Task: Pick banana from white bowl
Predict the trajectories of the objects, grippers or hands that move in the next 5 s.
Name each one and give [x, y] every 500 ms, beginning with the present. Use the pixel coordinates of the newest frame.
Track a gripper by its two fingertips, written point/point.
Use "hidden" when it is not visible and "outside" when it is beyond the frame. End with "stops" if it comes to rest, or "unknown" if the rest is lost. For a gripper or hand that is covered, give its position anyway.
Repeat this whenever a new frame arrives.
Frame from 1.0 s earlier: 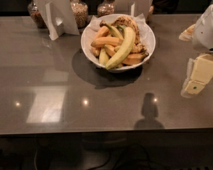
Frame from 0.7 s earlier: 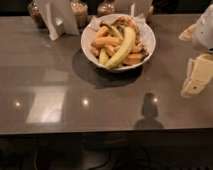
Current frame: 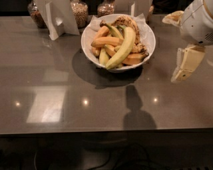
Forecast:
robot gripper: [163, 21]/[173, 81] [145, 11]/[165, 69] [126, 1]/[158, 57] [126, 1]/[157, 55] [124, 0]/[155, 47] [122, 7]/[148, 42] [118, 27]/[137, 40] [119, 31]/[136, 43] [120, 35]/[135, 47] [120, 36]/[136, 48] [118, 39]/[136, 52]

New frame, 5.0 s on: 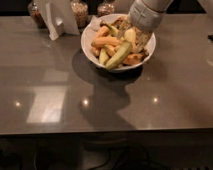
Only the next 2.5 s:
large yellow-green banana: [124, 49] [124, 49] [123, 49] [123, 48] [126, 43] [127, 40]
robot gripper: [118, 39]/[136, 52] [118, 41]/[133, 53] [119, 43]/[131, 53] [120, 42]/[131, 51] [123, 37]/[134, 47] [124, 34]/[137, 45]

